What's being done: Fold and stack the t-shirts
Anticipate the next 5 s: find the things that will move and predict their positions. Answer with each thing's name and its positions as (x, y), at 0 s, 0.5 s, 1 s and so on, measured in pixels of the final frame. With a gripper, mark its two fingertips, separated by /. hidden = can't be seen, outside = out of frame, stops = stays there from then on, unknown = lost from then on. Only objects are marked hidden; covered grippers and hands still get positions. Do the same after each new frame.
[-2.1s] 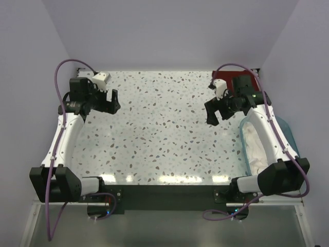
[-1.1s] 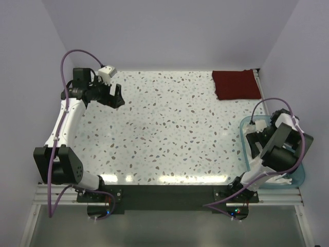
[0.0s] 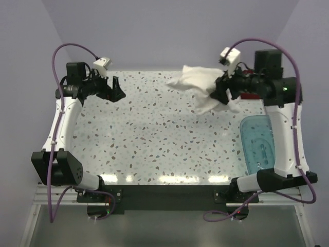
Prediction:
white t-shirt: (205, 90) (165, 134) (165, 135) (165, 135) (161, 132) (147, 120) (147, 119) (147, 119) (147, 119) (147, 119) (148, 106)
robot's left gripper: (111, 89)/(125, 94) (112, 106)/(124, 114) (128, 124)/(137, 131) (137, 126)/(140, 128) (132, 113)/(132, 113) (104, 99)/(104, 99) (104, 107)/(104, 107) (105, 104)/(105, 104) (105, 103)/(105, 103) (106, 103)/(106, 103) (99, 77)/(99, 77)
robot's right gripper: (211, 94)/(219, 84) (194, 131)/(204, 120) (192, 128)/(201, 121) (191, 124)/(197, 120) (198, 123)/(198, 123) (200, 112)/(204, 109) (169, 112)/(174, 102) (170, 117)/(170, 117) (175, 114)/(177, 104) (171, 122)/(172, 117) (191, 88)/(191, 88)

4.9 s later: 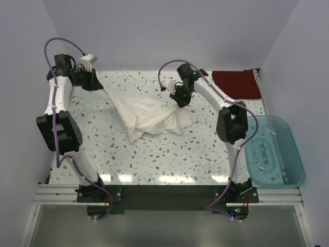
white t-shirt: (147, 115) (152, 72) (148, 86) (145, 102) (129, 125) (129, 125) (145, 132) (156, 138) (158, 138) (163, 143) (167, 148)
robot's left gripper: (103, 87)/(103, 87) (72, 40)/(72, 40) (68, 58)/(68, 58) (80, 72)/(80, 72) (80, 83)/(80, 83) (92, 95)/(92, 95) (95, 95)/(95, 95) (99, 93)/(104, 93) (122, 124)/(125, 126) (114, 141)/(116, 142) (131, 128)/(132, 129)
robot's right gripper: (181, 106)/(181, 106) (230, 35)/(230, 35) (232, 56)/(232, 56) (190, 126)/(190, 126) (169, 113)/(171, 104) (166, 111)/(167, 108) (200, 153)/(200, 152) (184, 128)/(185, 128) (188, 124)/(188, 124) (204, 154)/(204, 154) (197, 125)/(197, 125)

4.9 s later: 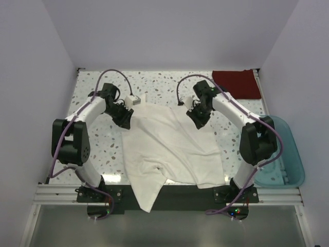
white t-shirt: (168, 148) (166, 152) stops
robot's left gripper: (128, 127)/(130, 128) (127, 138)/(128, 139) (120, 133)/(123, 136) (127, 116)/(130, 121) (128, 116)/(132, 121) (129, 115)/(134, 120) (131, 113)/(136, 119) (135, 112)/(140, 117) (137, 109)/(142, 115) (141, 113)/(144, 118) (138, 119)/(141, 126)
robot's right gripper: (197, 129)/(197, 128) (198, 129)/(199, 129) (198, 140)/(199, 140) (207, 120)/(209, 118) (208, 125)/(210, 122) (208, 123)/(211, 119) (208, 124)/(210, 122) (208, 126)/(210, 124) (210, 127)/(210, 127) stops

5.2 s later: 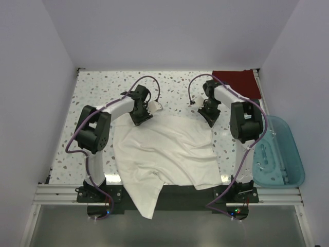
white t-shirt: (163, 153) (163, 152) (162, 151) (162, 151) (162, 151) (162, 149) (160, 125) (151, 74) (144, 57) (151, 101) (157, 131)
robot's left gripper: (136, 120)/(139, 125) (124, 107)/(125, 108) (105, 92)/(110, 97) (100, 97)/(108, 100) (106, 104)/(111, 105) (109, 105)/(109, 105) (97, 67)/(97, 67) (60, 18)/(60, 18) (2, 13)/(2, 13) outside (101, 92)/(101, 92)
robot's right gripper: (211, 126)/(211, 126) (211, 126)/(211, 126) (212, 125)/(212, 125) (211, 124)/(211, 124) (211, 121)/(211, 121) (211, 117)/(211, 117) (210, 81)/(210, 81) (229, 28)/(229, 28) (272, 9)/(272, 9) (265, 9)/(265, 9) (205, 77)/(205, 77)

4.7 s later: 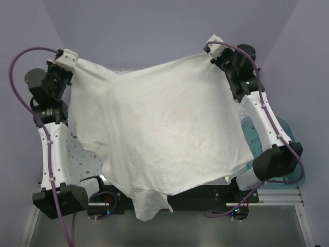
white t-shirt: (156, 129) (159, 132) (158, 130) (157, 129) (157, 129) (152, 127) (147, 125) (145, 125) (146, 129) stops
robot's left gripper: (65, 60)/(65, 60) (104, 91)/(104, 91) (105, 83)/(105, 83) (96, 73)/(106, 76) (105, 121)/(111, 123) (97, 126)/(104, 127) (90, 101)/(98, 103) (95, 123)/(102, 127) (95, 144)/(100, 147) (92, 106)/(100, 110) (95, 81)/(104, 82)
robot's right gripper: (221, 50)/(221, 50) (198, 84)/(198, 84) (197, 72)/(197, 72) (198, 76)/(206, 64) (204, 107)/(211, 95) (213, 136)/(218, 127) (197, 141)/(202, 133) (205, 136)/(209, 131) (210, 153)/(213, 148) (197, 119)/(201, 113) (197, 91)/(202, 87)

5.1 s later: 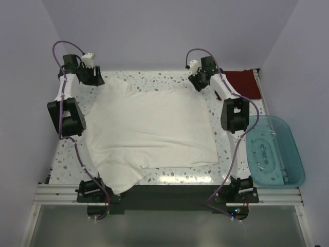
white t-shirt: (147, 132) (147, 132) (147, 132) (147, 132) (147, 132) (147, 131) (147, 131) (147, 134) (147, 140) stops
robot's left gripper: (96, 81)/(104, 82) (99, 79)/(109, 80) (100, 80)/(110, 80) (102, 80)/(111, 80) (110, 80)/(112, 80) (110, 71)/(110, 71) (102, 75)/(102, 75) (101, 89)/(101, 89) (103, 118)/(103, 118) (100, 117)/(100, 117) (99, 115)/(99, 115)
robot's right gripper: (196, 88)/(201, 84) (196, 86)/(202, 81) (197, 88)/(199, 86) (198, 87)/(198, 87) (198, 87)/(198, 87) (199, 86)/(199, 86) (202, 84)/(202, 84) (204, 92)/(204, 92) (207, 107)/(207, 107) stops

